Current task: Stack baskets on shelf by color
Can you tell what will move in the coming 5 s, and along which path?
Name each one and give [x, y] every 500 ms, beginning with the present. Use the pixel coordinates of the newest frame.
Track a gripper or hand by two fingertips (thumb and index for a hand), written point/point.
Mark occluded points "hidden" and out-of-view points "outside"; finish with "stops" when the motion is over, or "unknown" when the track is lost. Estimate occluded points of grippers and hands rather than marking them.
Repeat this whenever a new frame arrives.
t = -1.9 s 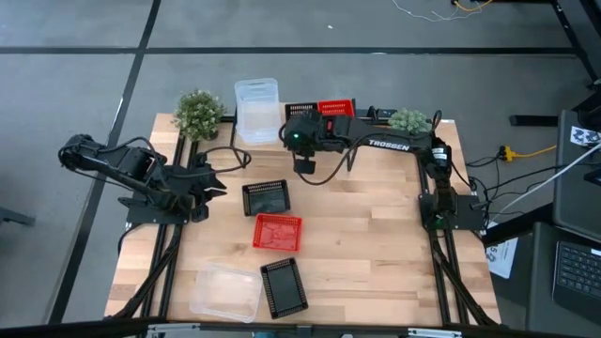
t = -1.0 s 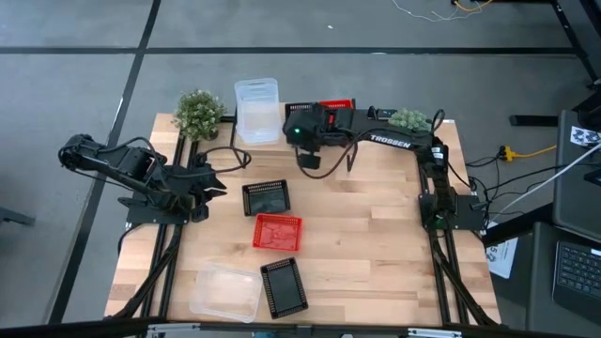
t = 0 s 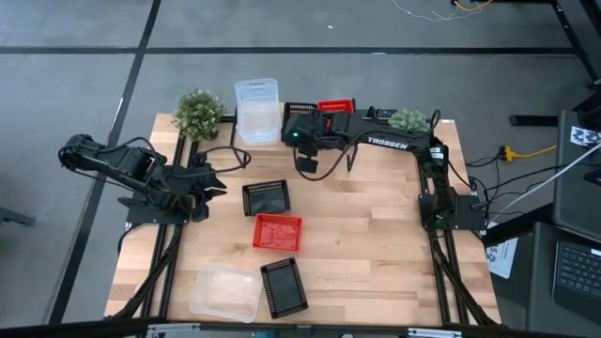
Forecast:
clear plastic container: [226, 292] [226, 292] [226, 292] [226, 292] [226, 292] [226, 292] [226, 292] [229, 288] [240, 269] [242, 248] [242, 245]
robot's left gripper: [227, 188]/[228, 192] [227, 188]/[228, 192] [228, 188]/[228, 191] [228, 193]/[228, 196] [236, 222]/[236, 226] [252, 239]/[252, 243] [239, 258]/[239, 261] [228, 283]/[228, 283] [249, 263]/[249, 263] [239, 217]/[239, 217] [231, 217]/[231, 217]
robot's right gripper: [302, 145]/[303, 139] [319, 139]/[321, 133] [329, 157]/[330, 151] [344, 195]/[344, 189] [367, 232]/[367, 226] [362, 248]/[361, 242] [362, 248]/[361, 242] [361, 246]/[361, 241] [360, 244]/[360, 238] [360, 244]/[360, 238] [345, 228]/[345, 222]

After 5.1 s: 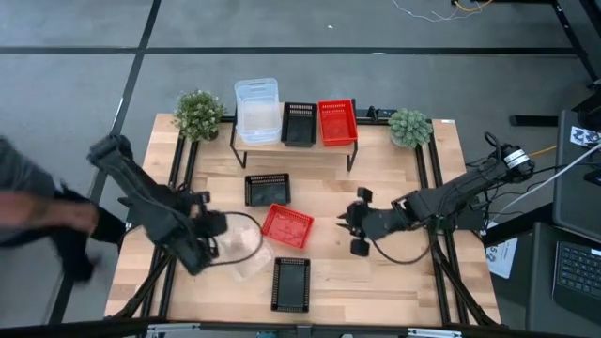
black plastic basket: [268, 190] [268, 190] [282, 189] [300, 189] [324, 198] [330, 200] [331, 200] [333, 201] [320, 165] [304, 105] [304, 107]
red plastic basket: [286, 225] [286, 225] [292, 226] [298, 227] stops
human hand: [92, 209]/[96, 223] [83, 148]/[84, 159] outside outside outside outside outside outside [67, 12]/[66, 19] [72, 48]/[83, 54] [45, 162]/[62, 167]
robot's left gripper: [226, 217]/[226, 217] [225, 204]/[225, 204] stops
robot's right gripper: [338, 224]/[339, 218] [293, 207]/[293, 201] [275, 195]/[275, 190] [308, 203]/[309, 198] [338, 223]/[338, 218] [346, 231]/[344, 226] [351, 223]/[349, 218] [352, 226]/[352, 226] [325, 204]/[325, 204] [299, 126]/[299, 126] [302, 139]/[302, 139]

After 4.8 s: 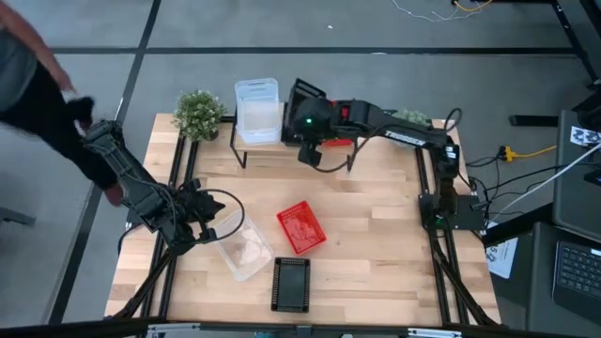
black plastic basket: [304, 104] [304, 110] [307, 110] [306, 110] [302, 118] [301, 123] stops
human hand: [63, 88]/[75, 93] [25, 247]/[46, 252] outside outside outside outside outside outside outside outside outside
robot's right gripper: [302, 133]/[302, 133] [303, 139]/[303, 139] [306, 136]/[306, 136] [306, 134]/[307, 132] [305, 134]/[307, 128] [300, 144]/[302, 138] [301, 150]/[302, 143] [297, 146]/[298, 140] [297, 149]/[297, 142] [295, 146]/[296, 140] [298, 144]/[299, 137]

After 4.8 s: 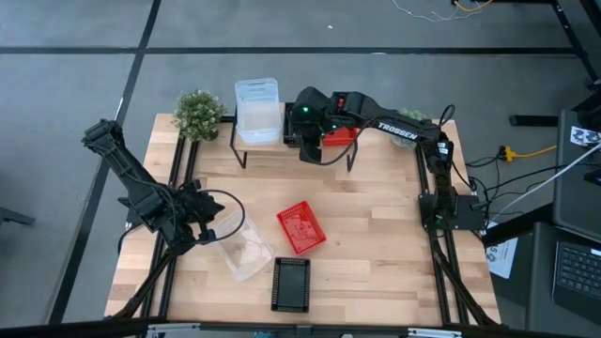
robot's right gripper: [297, 142]/[298, 135] [296, 143]/[297, 137] [292, 141]/[293, 134] [295, 136]/[296, 130] [295, 136]/[296, 130] [296, 135]/[298, 128] [299, 129]/[300, 122] [300, 131]/[301, 125] [300, 129]/[302, 122] [300, 161]/[300, 154] [298, 150]/[298, 143]

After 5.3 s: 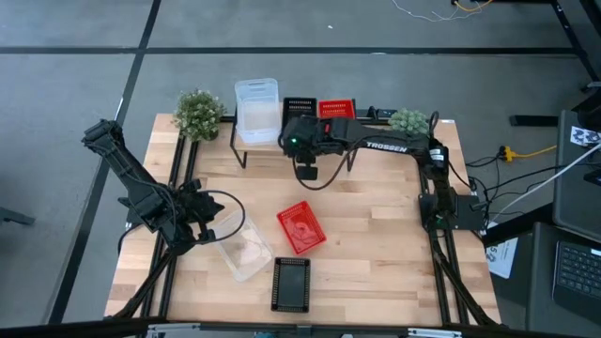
robot's right gripper: [297, 154]/[298, 147] [301, 125]/[303, 118] [302, 138]/[303, 131] [301, 137]/[302, 130] [298, 146]/[298, 139] [293, 160]/[293, 153] [293, 150]/[294, 143] [285, 139]/[287, 132] [310, 127]/[313, 121] [339, 185]/[340, 178] [311, 266]/[310, 258]

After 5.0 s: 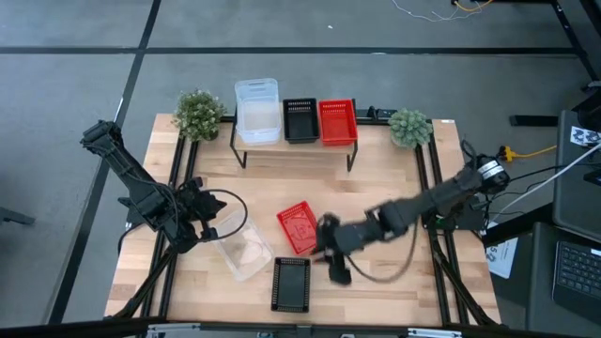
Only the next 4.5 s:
black plastic basket: [291, 284] [291, 284] [291, 284] [294, 278] [293, 277] [307, 207] [327, 104] [304, 97] [306, 106] [303, 114]
robot's right gripper: [313, 260]/[312, 253] [291, 299]/[291, 291] [289, 315]/[288, 307] [299, 307]/[299, 299] [306, 301]/[306, 301] [317, 235]/[317, 235] [333, 138]/[333, 138] [315, 117]/[315, 117] [315, 130]/[315, 130] [311, 133]/[311, 132]

